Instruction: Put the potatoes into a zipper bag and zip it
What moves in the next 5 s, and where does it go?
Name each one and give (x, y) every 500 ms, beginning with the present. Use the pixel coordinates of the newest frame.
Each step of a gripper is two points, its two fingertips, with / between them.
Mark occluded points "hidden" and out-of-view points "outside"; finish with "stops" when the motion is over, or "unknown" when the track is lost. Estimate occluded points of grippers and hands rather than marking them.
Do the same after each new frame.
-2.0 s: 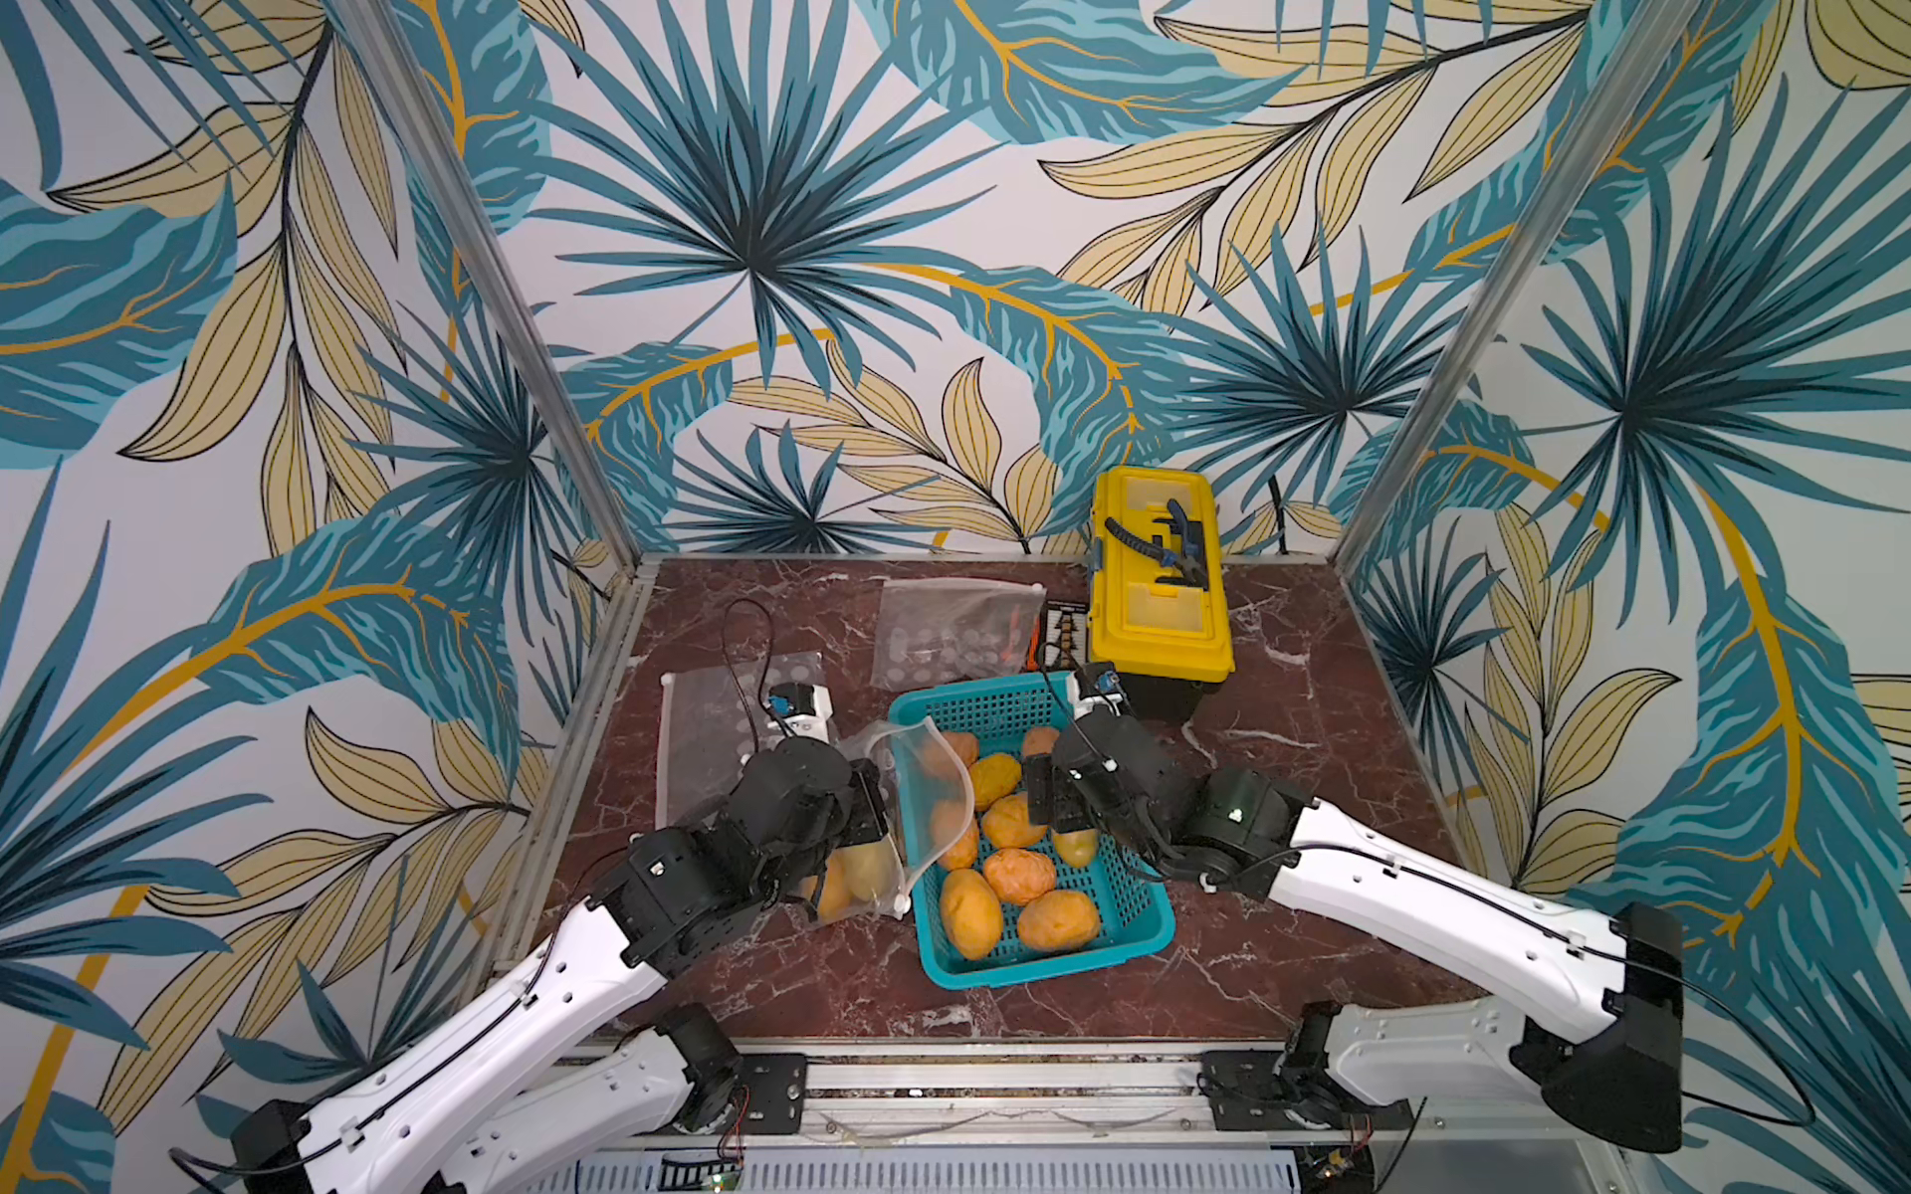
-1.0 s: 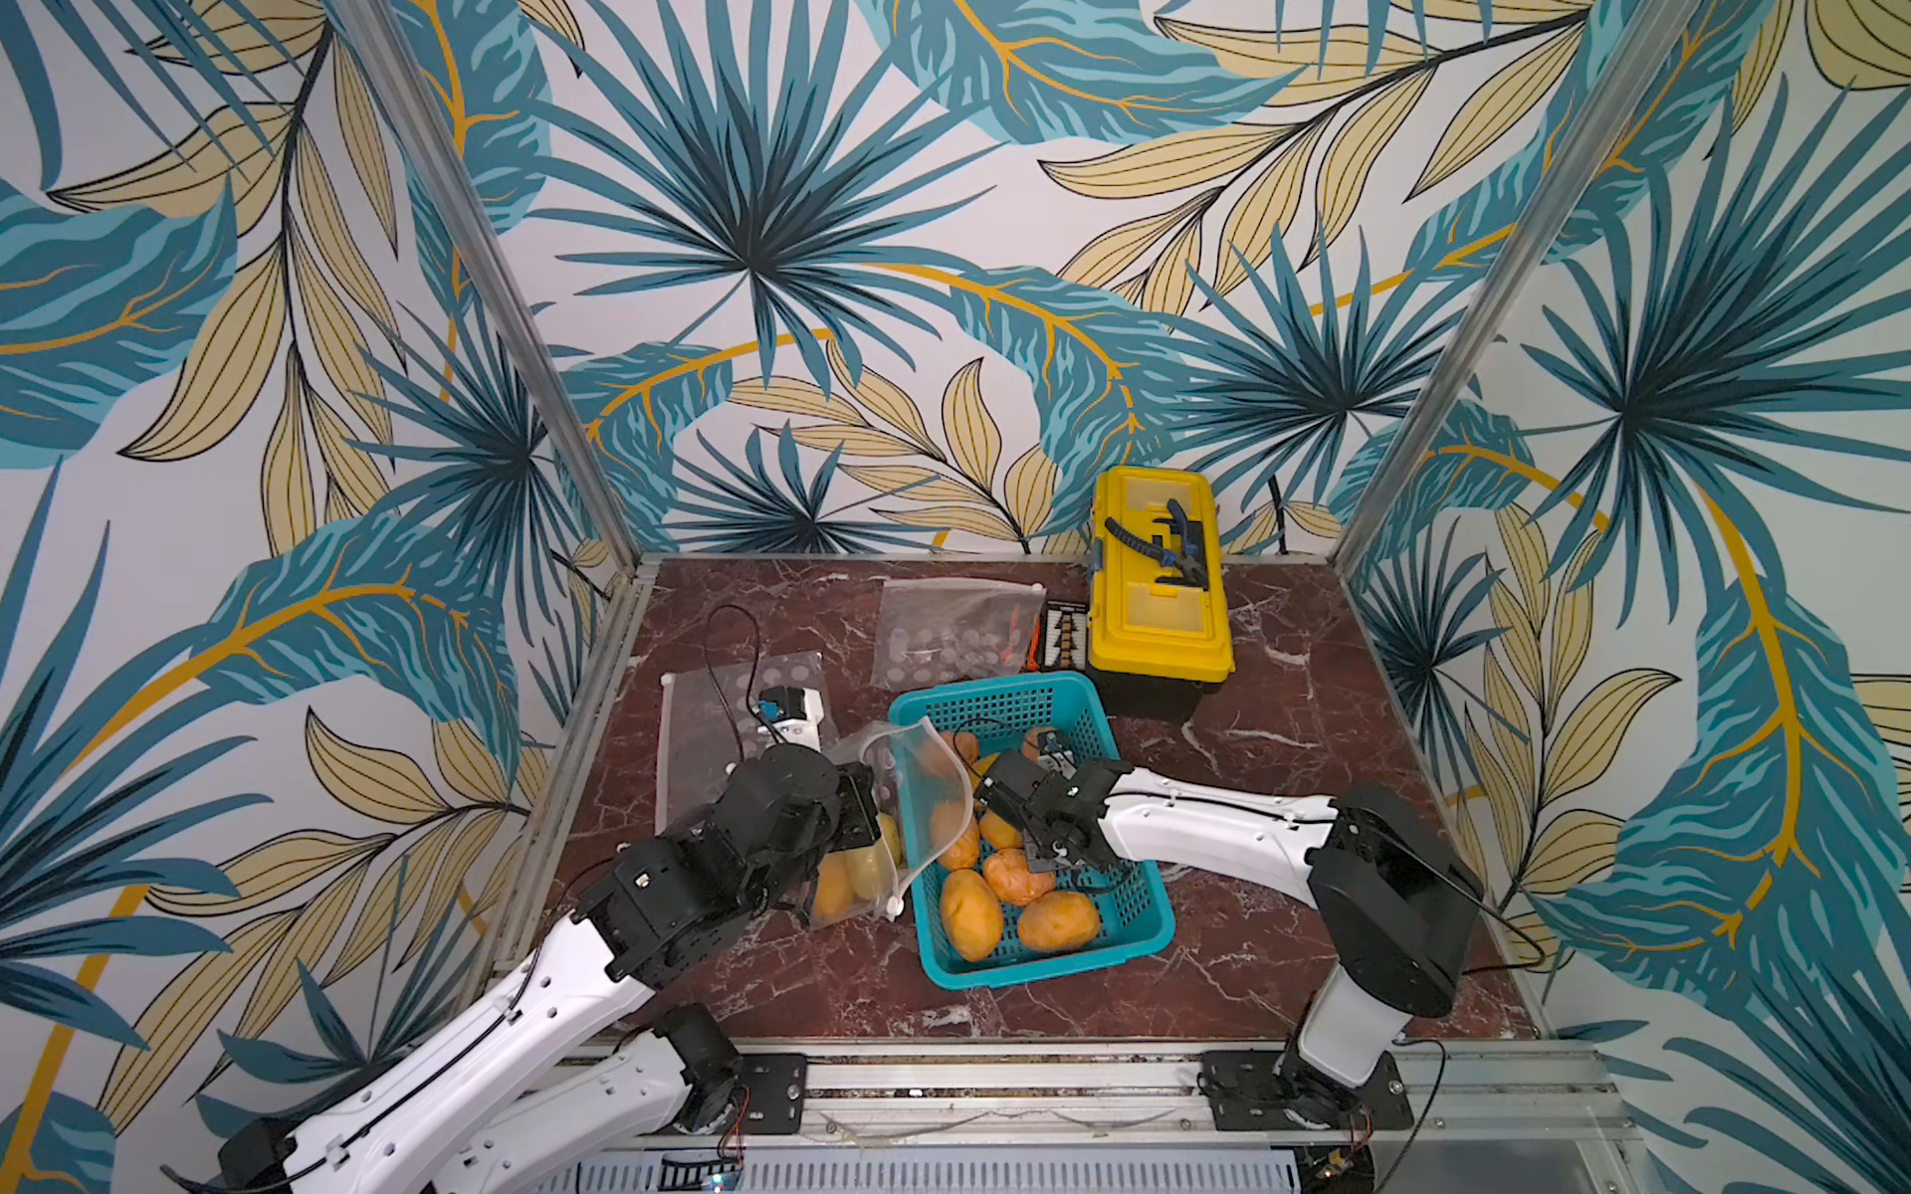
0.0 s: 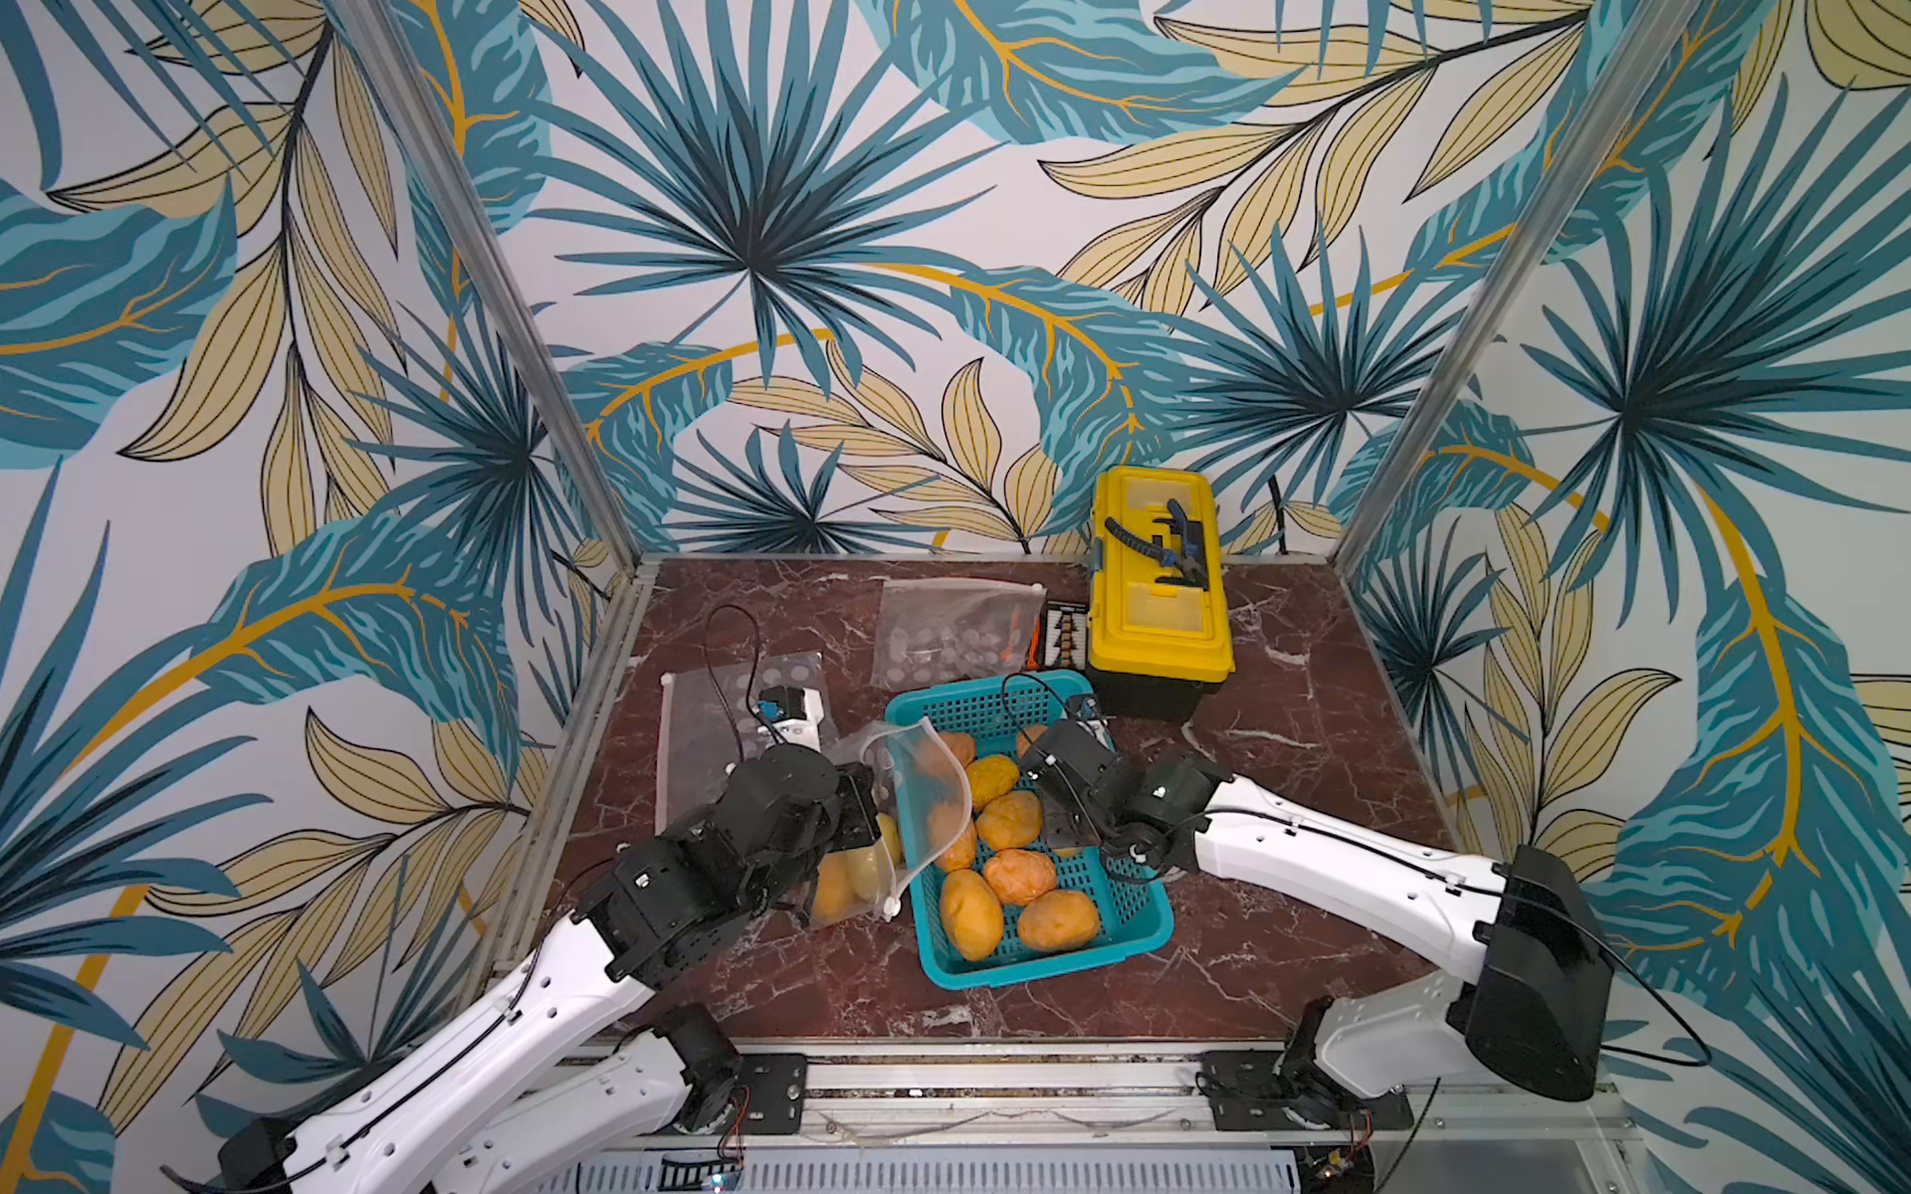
pale yellow potato: (1069, 830) hidden hidden hidden hidden (982, 749) (923, 758) (893, 761) (878, 797) (869, 863) (869, 863)
robot's right gripper: (1052, 811)/(1090, 806) (1048, 837)/(1092, 833) (1035, 817)/(1088, 812) (1038, 799)/(1078, 794) (1053, 780)/(1096, 776) (1018, 795)/(1061, 781) (913, 812)/(953, 790) (889, 811)/(930, 787) (893, 811)/(950, 779) (949, 814)/(1007, 789) (959, 805)/(960, 805)

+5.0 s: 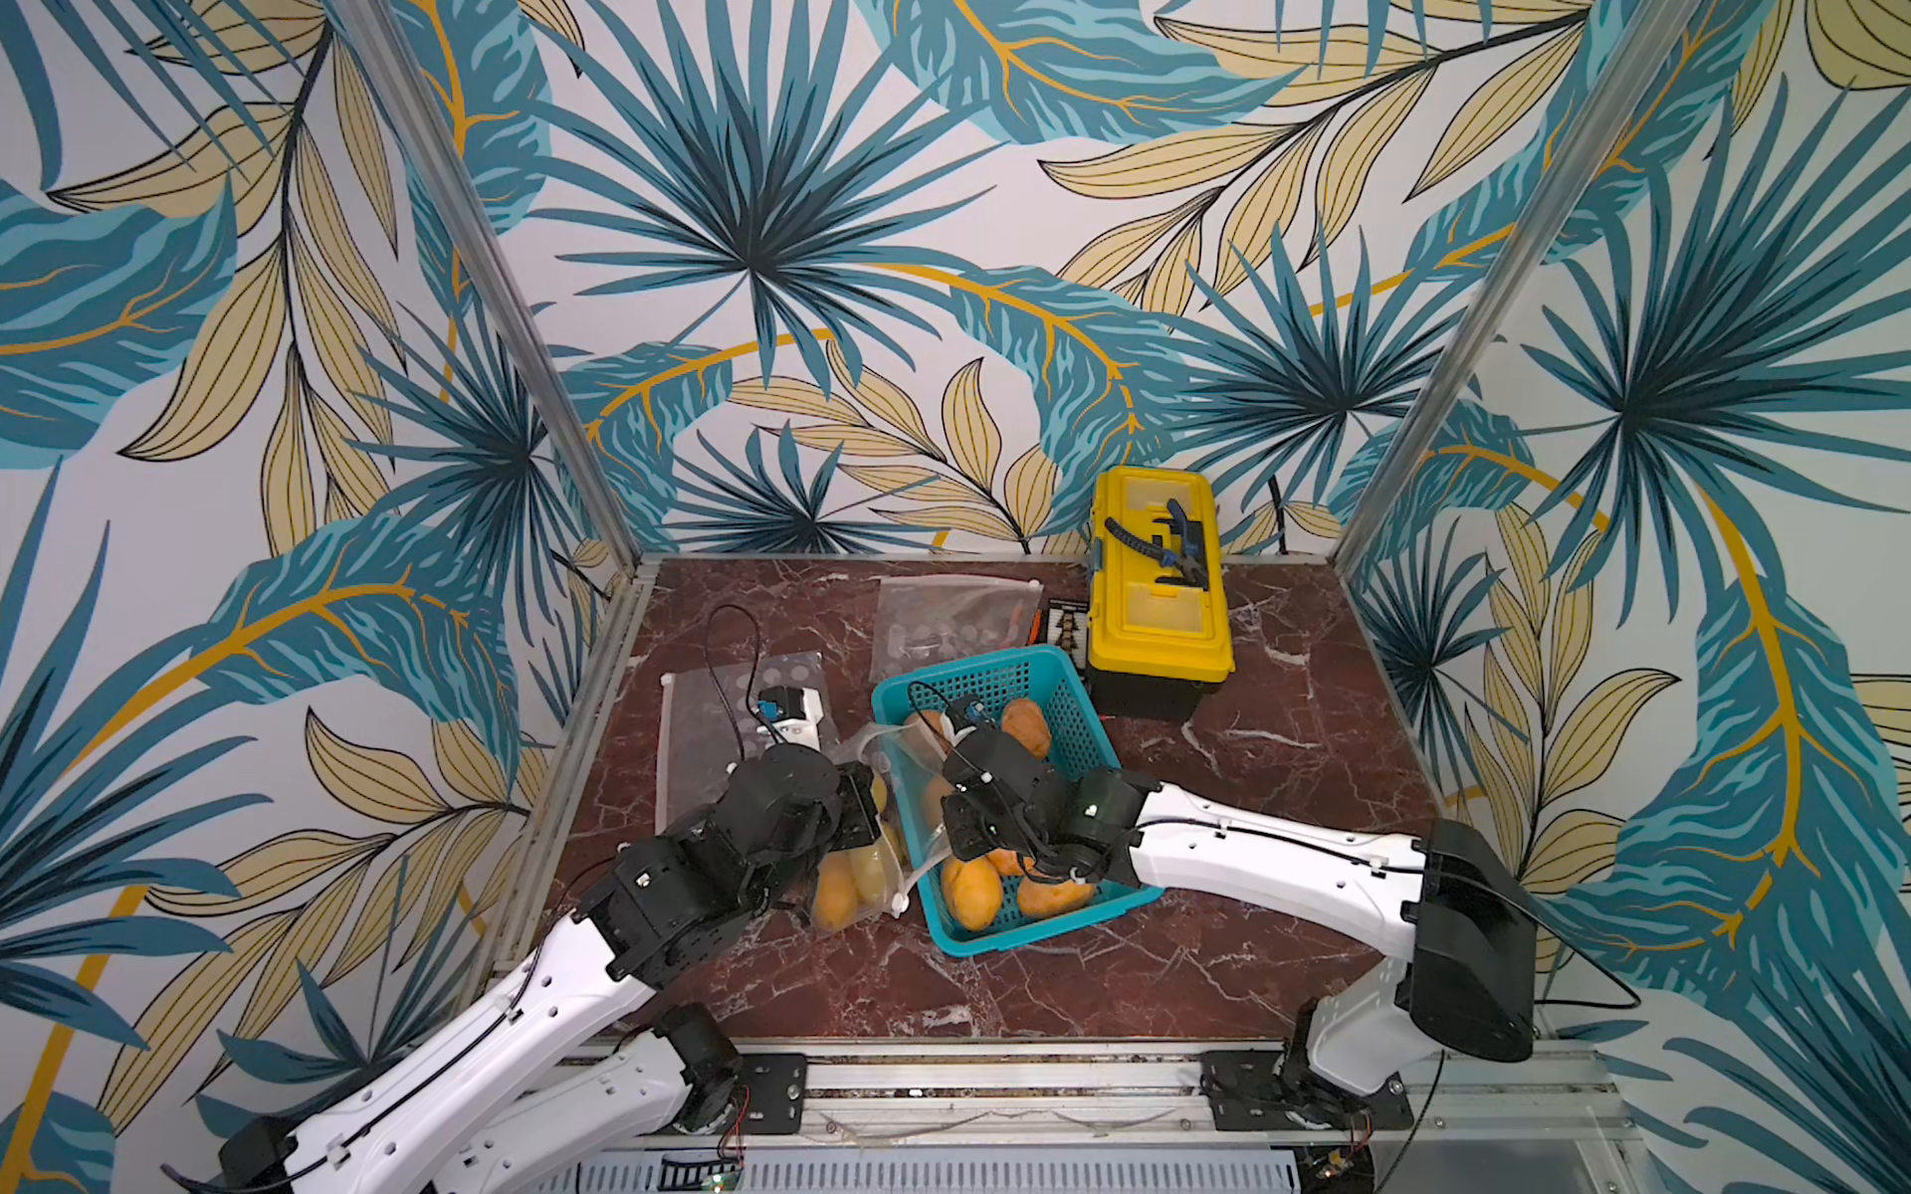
zipper bag with potatoes: (875, 827) (875, 814) (875, 802) (871, 794) (862, 794) stops
pale yellow potato: (869, 863) (873, 856) (878, 849) (879, 843) (873, 837) (870, 832) stops
robot's left gripper: (870, 773)/(870, 773) (844, 768)/(845, 768) (839, 780)/(840, 780) (848, 782)/(849, 781) (826, 772)/(827, 772) (828, 762)/(829, 761) (831, 759)/(831, 758) (822, 753)/(822, 752) (806, 752)/(806, 751) stops
robot's right gripper: (959, 805)/(960, 805) (944, 781)/(944, 781) (910, 761)/(911, 760) (912, 748)/(916, 744) (927, 775)/(972, 735) (953, 840)/(994, 795) (903, 890)/(933, 847) (907, 833)/(910, 830) (904, 805)/(908, 801) (907, 839)/(941, 797) (913, 874)/(943, 828)

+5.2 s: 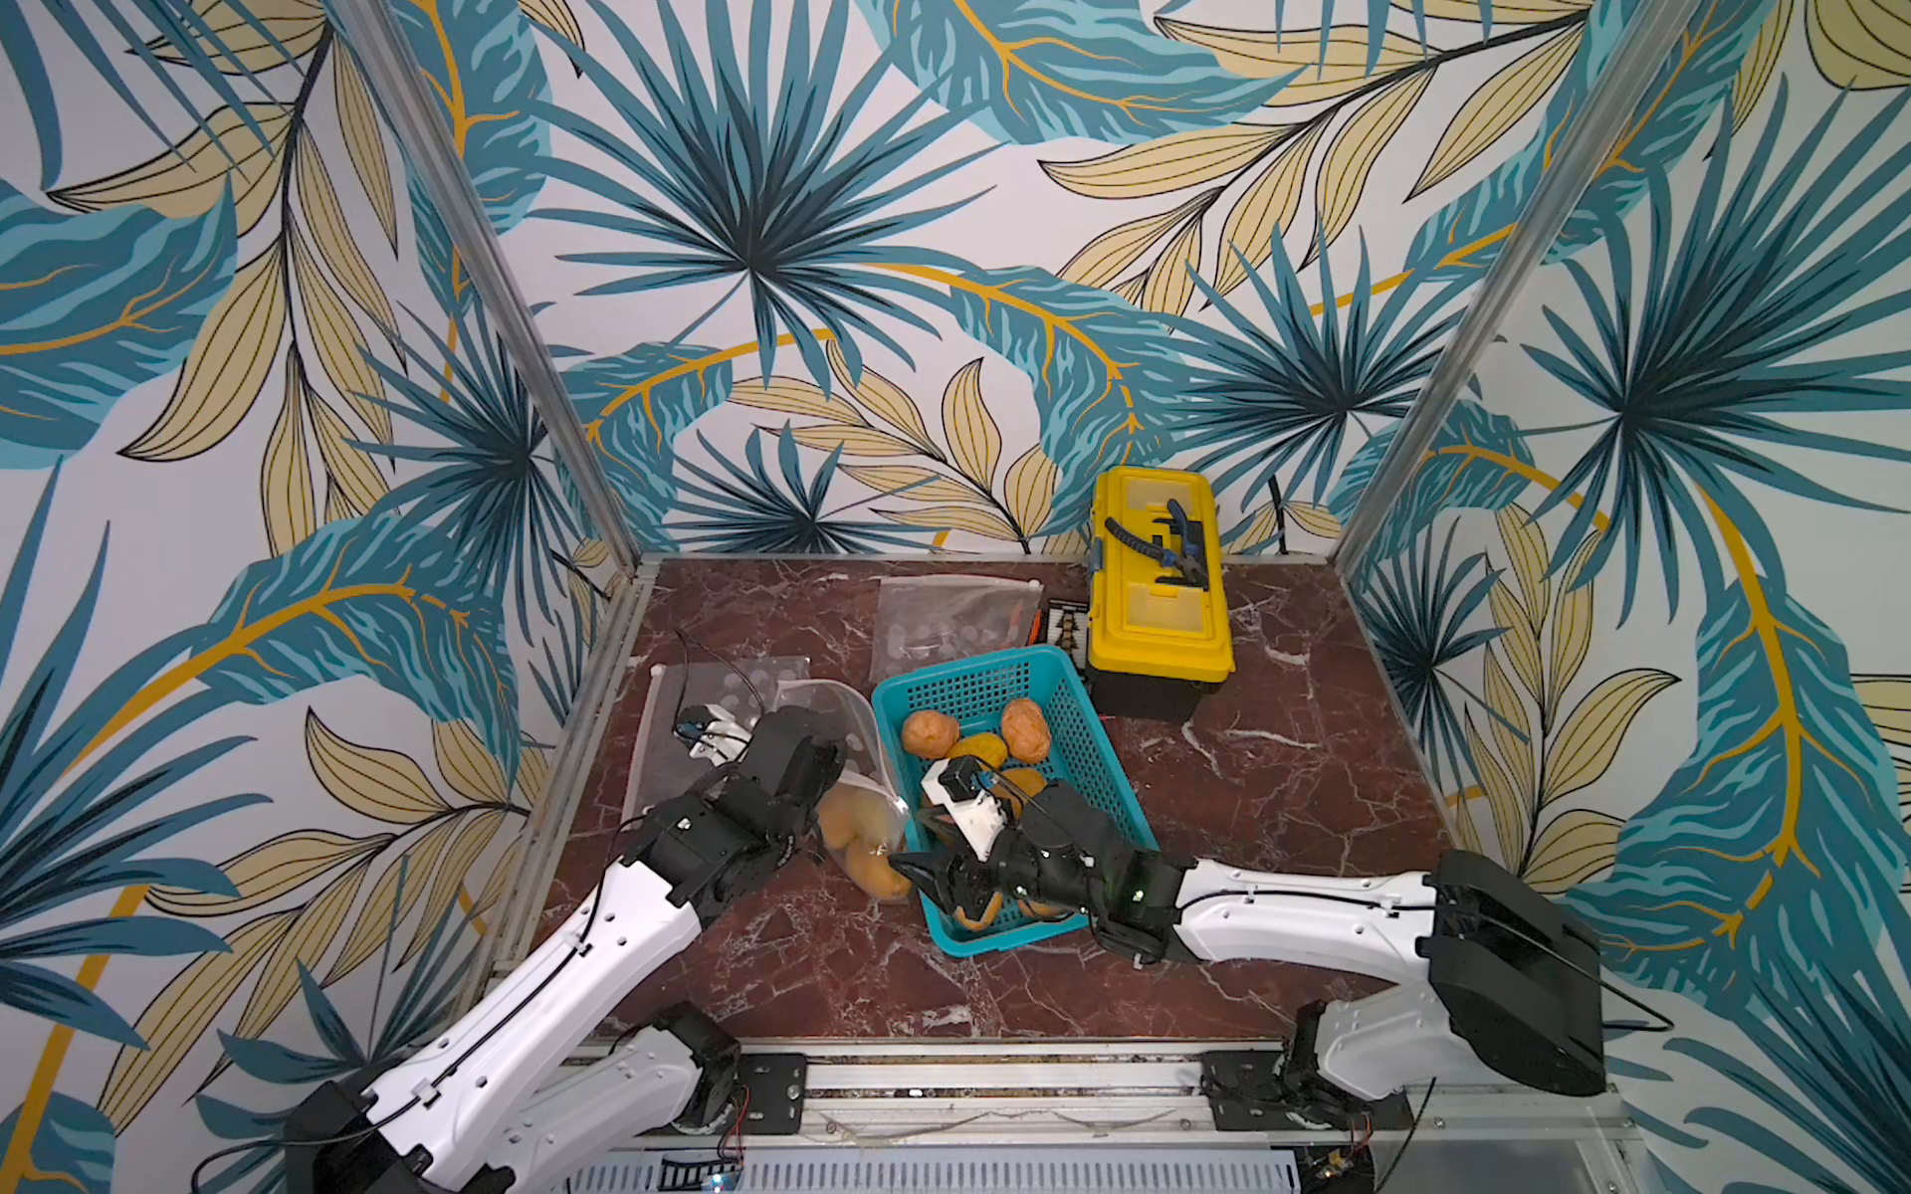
zipper bag with potatoes: (851, 791) (851, 791) (851, 791) (853, 792) (856, 793) (858, 797) (860, 801) (862, 807) (872, 822) stops
pale yellow potato: (869, 821) (869, 821) (871, 819) (874, 821) (877, 825) hidden hidden hidden (886, 827) (898, 844) (902, 845)
robot's left gripper: (802, 755)/(802, 754) (801, 754)/(802, 754) (795, 772)/(818, 740) (835, 808)/(876, 759) (891, 819)/(936, 774) (906, 812)/(931, 788) (916, 798)/(925, 789) (915, 791)/(919, 786) (893, 750)/(897, 746) (870, 706)/(873, 701) (843, 682)/(846, 678)
robot's right gripper: (895, 869)/(921, 828) (894, 834)/(901, 825) (901, 820)/(902, 819) (917, 819)/(917, 818) (917, 818)/(917, 818) (915, 819)/(916, 818) (918, 816)/(918, 815) (919, 817)/(920, 816) (944, 825)/(944, 825) (969, 835)/(970, 835) (977, 840)/(978, 839)

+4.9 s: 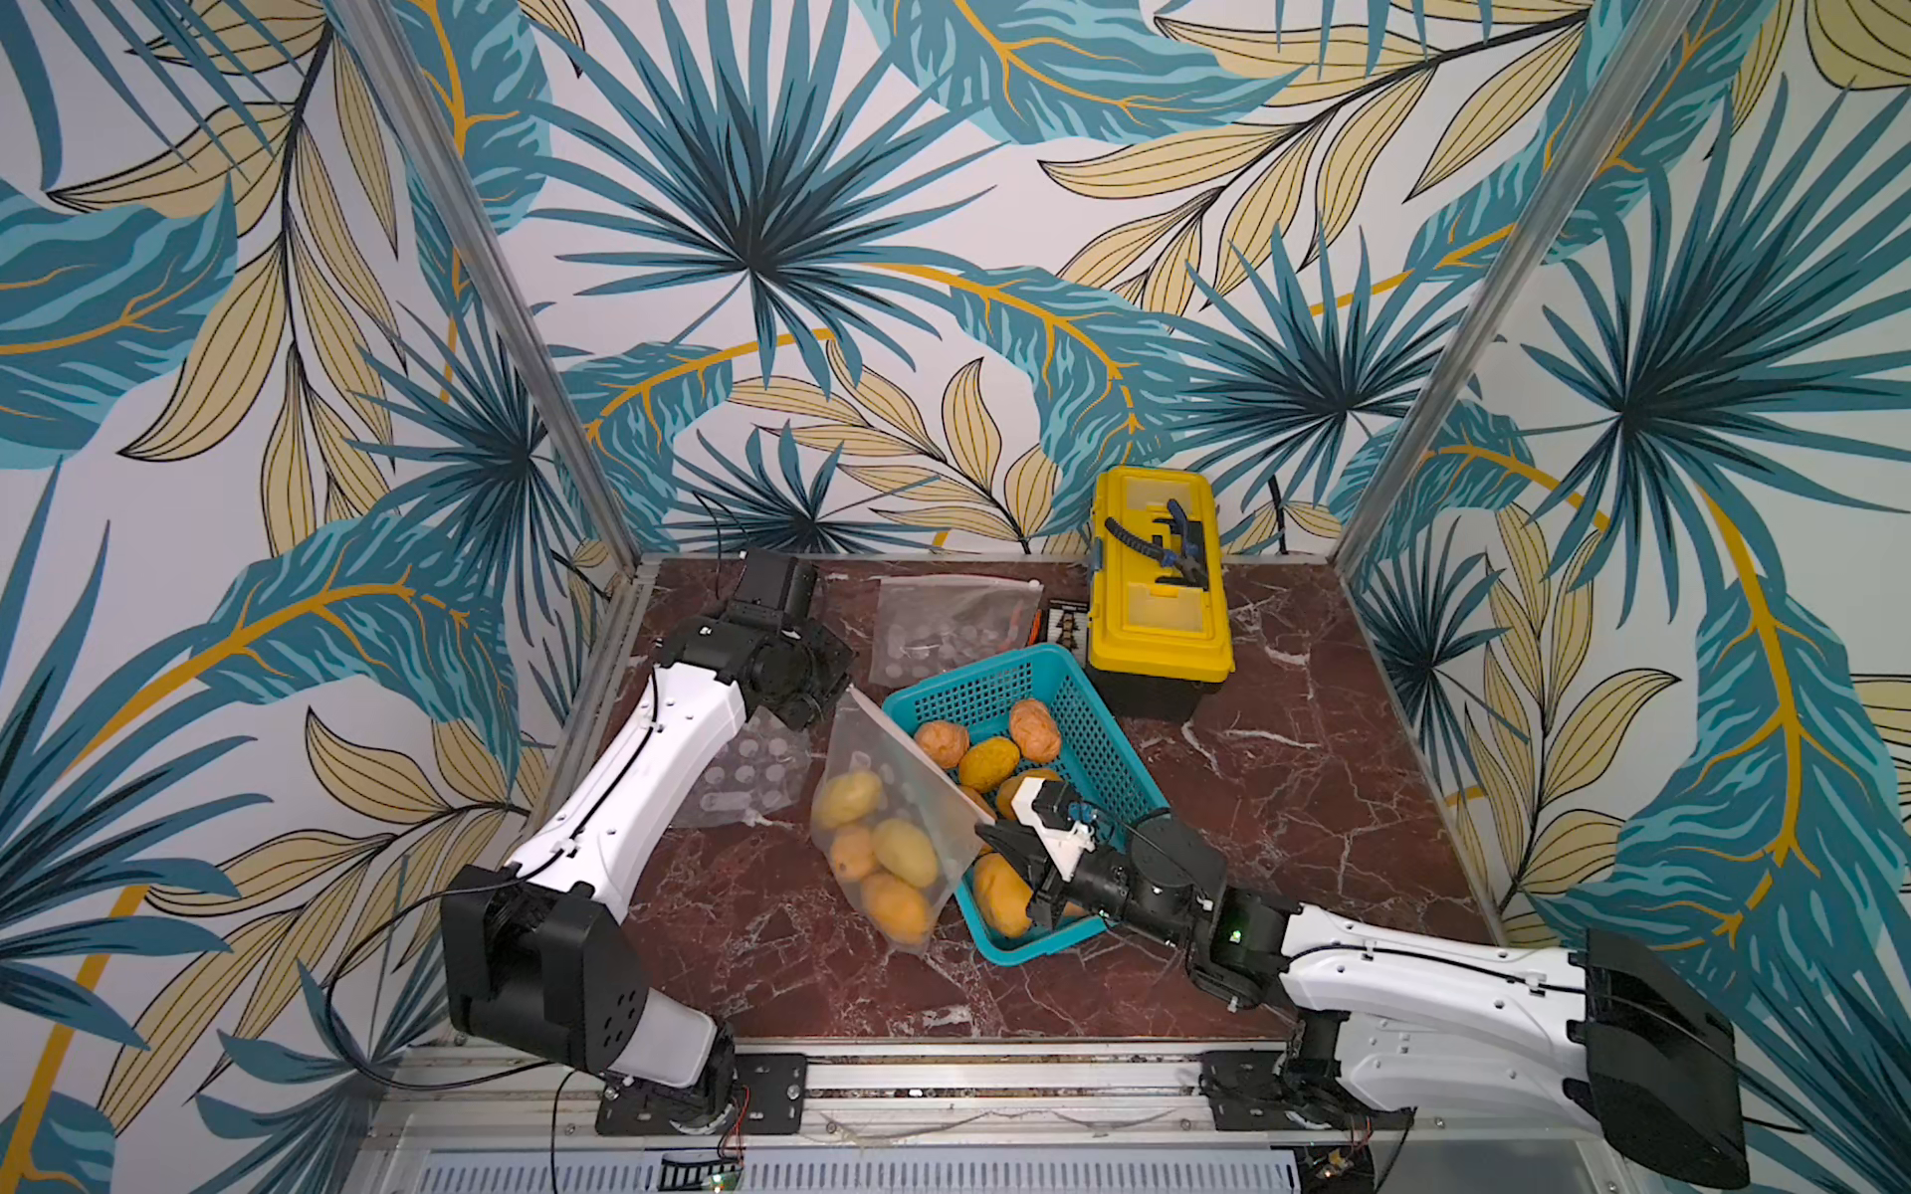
zipper bag with potatoes: (890, 827) (868, 785) (824, 700) (813, 641) (818, 622) (823, 603) (829, 589) stops
pale yellow potato: (905, 851) (888, 808) (849, 709) (828, 653) (832, 635) (836, 617) (843, 600) stops
robot's left gripper: (841, 682)/(844, 677) (802, 656)/(805, 652) (745, 591)/(748, 586) (729, 529)/(733, 524) (717, 508)/(719, 504) (721, 537)/(725, 530) (689, 580)/(732, 520) (721, 689)/(781, 638) (758, 728)/(823, 698) (771, 731)/(807, 715) (783, 715)/(784, 715)
robot's right gripper: (977, 840)/(978, 840) (932, 805)/(933, 804) (906, 669)/(907, 668) (880, 583)/(881, 583) (844, 559)/(846, 557) (845, 582)/(887, 557) (917, 526)/(978, 492) (990, 616)/(1051, 587) (1007, 648)/(1067, 618) (1010, 658)/(1070, 628) (1024, 668)/(1084, 637)

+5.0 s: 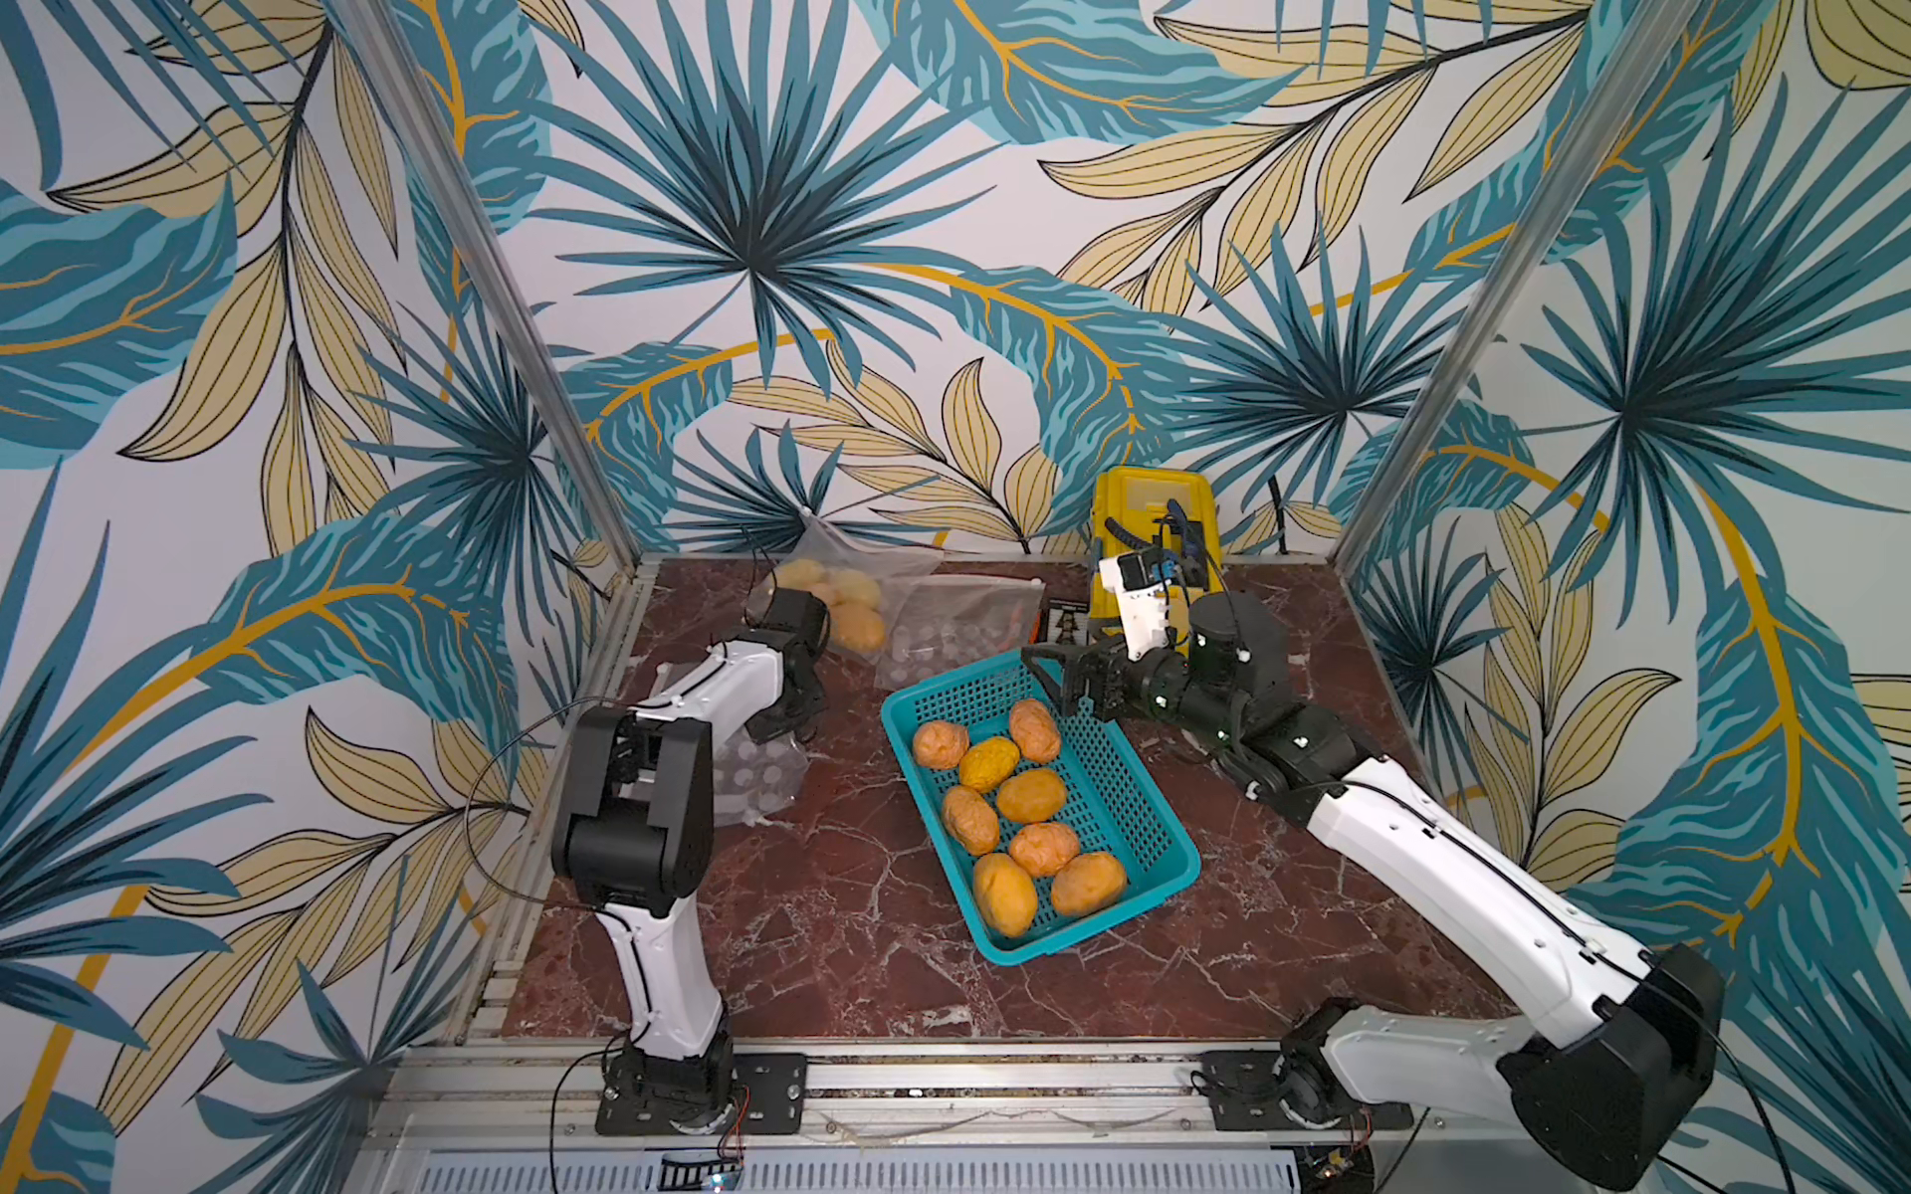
empty dotted zipper bag: (720, 740) (782, 737) (868, 665) (961, 697) (1016, 753) (1018, 755) (1018, 755) (1018, 754) (1025, 739) (1061, 711) (977, 690)
robot's left gripper: (784, 718)/(785, 718) (833, 688)/(833, 688) (870, 674)/(871, 674) (974, 778)/(974, 778) (1003, 817)/(1003, 817) (1002, 812)/(1002, 813) (1001, 810)/(1001, 811) (1001, 810)/(1001, 811) (982, 771)/(1010, 828) (872, 718)/(945, 758) (721, 748)/(786, 695)
robot's right gripper: (1022, 668)/(1082, 637) (1053, 674)/(1117, 644) (1069, 664)/(1138, 643) (1103, 679)/(1172, 672) (1086, 690)/(1146, 695) (1092, 673)/(1141, 691) (1104, 687)/(1153, 705) (1091, 684)/(1120, 698) (1106, 677)/(1106, 677) (1128, 634)/(1128, 634) (999, 606)/(999, 606)

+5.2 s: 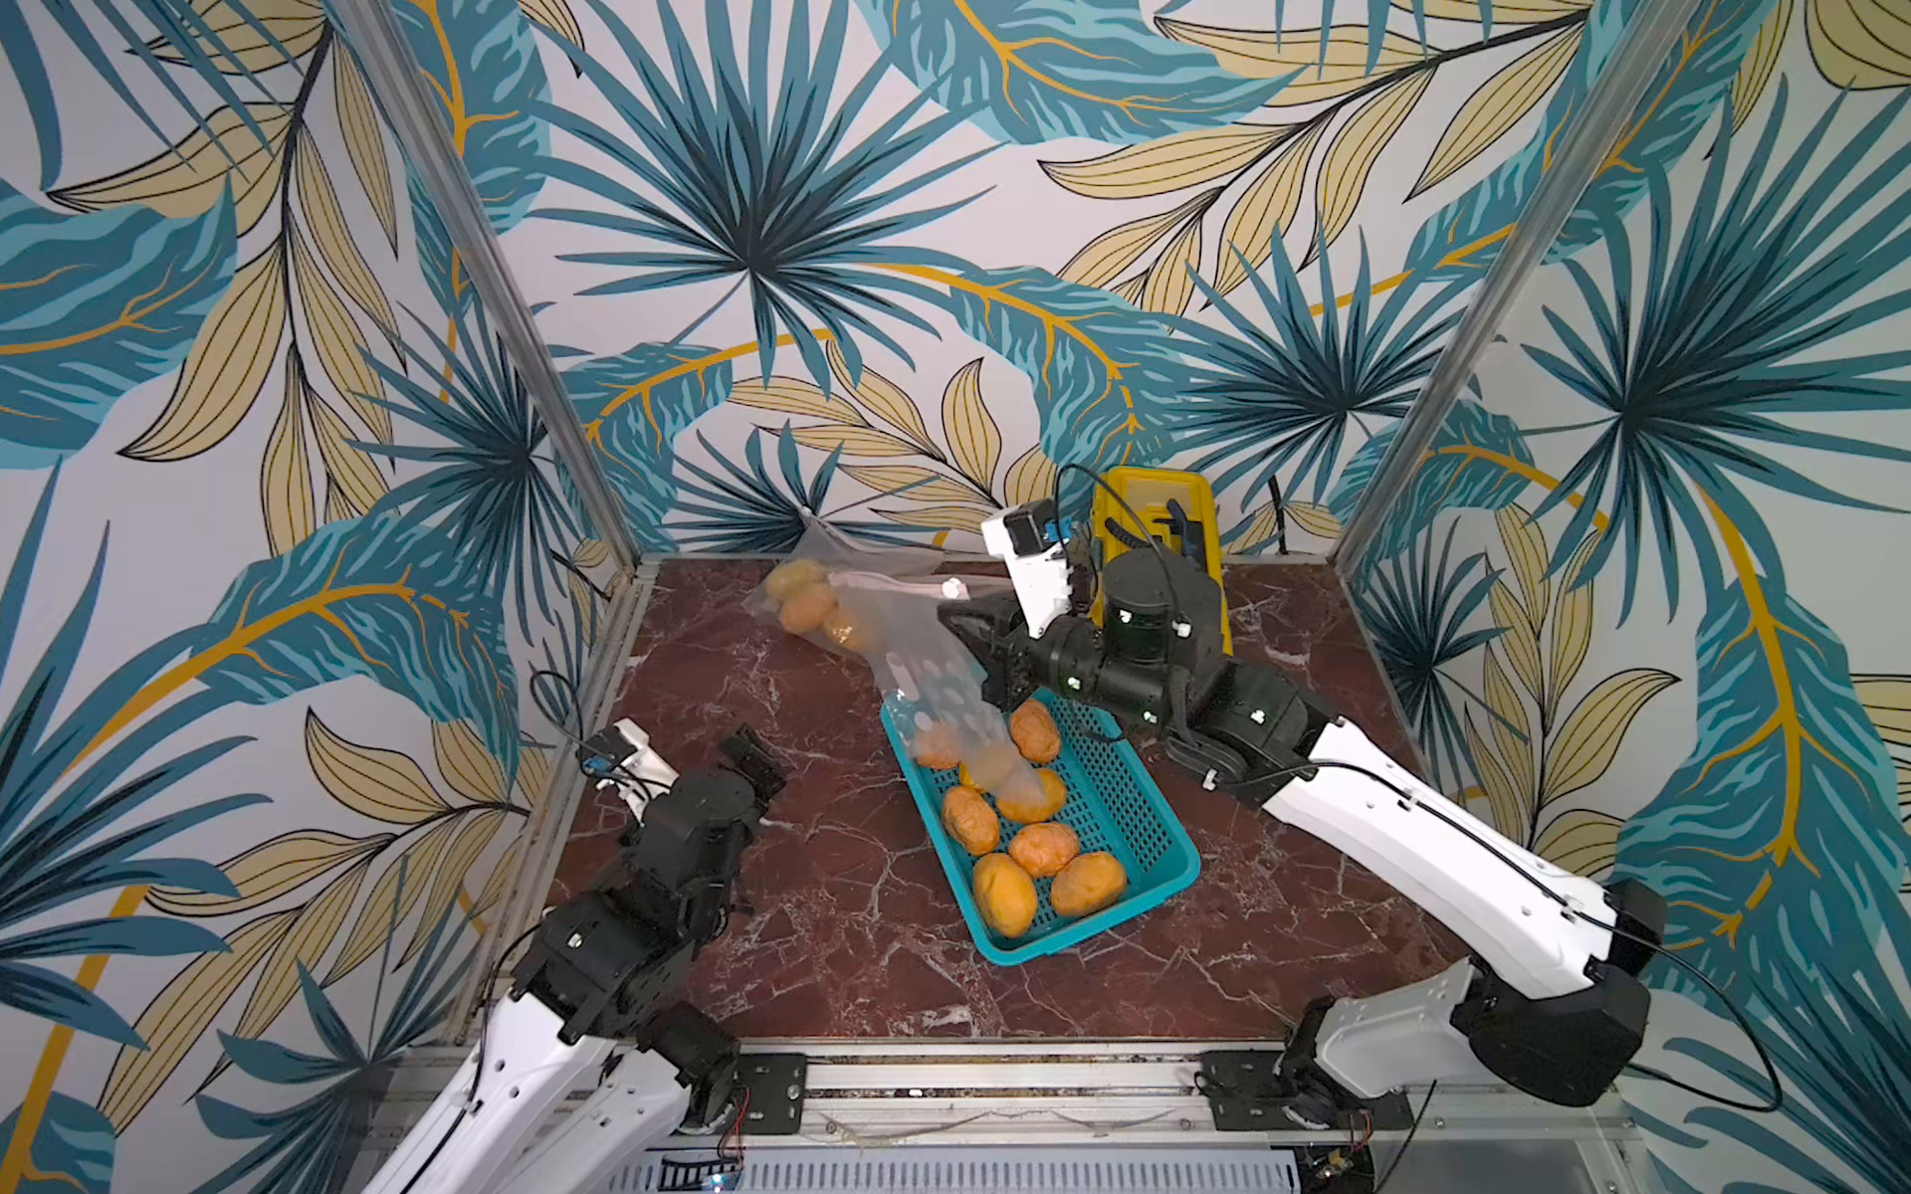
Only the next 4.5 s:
empty dotted zipper bag: (938, 681) (892, 759) (895, 819) (893, 839) (895, 839) (896, 839) (891, 834) (879, 832) (866, 831) (854, 830)
robot's left gripper: (678, 788)/(746, 729) (652, 810)/(718, 754) (717, 800)/(778, 745) (791, 778)/(846, 717) (822, 768)/(864, 715) (830, 755)/(860, 714) (843, 739)/(849, 732) (839, 722)/(840, 721) (862, 736)/(863, 736) (880, 745)/(880, 745)
robot's right gripper: (935, 635)/(936, 635) (902, 708)/(903, 707) (915, 747)/(916, 747) (914, 772)/(914, 771) (915, 770)/(915, 769) (913, 770)/(913, 769) (913, 770)/(913, 770) (905, 797)/(940, 750) (925, 775)/(970, 733) (893, 763)/(934, 738)

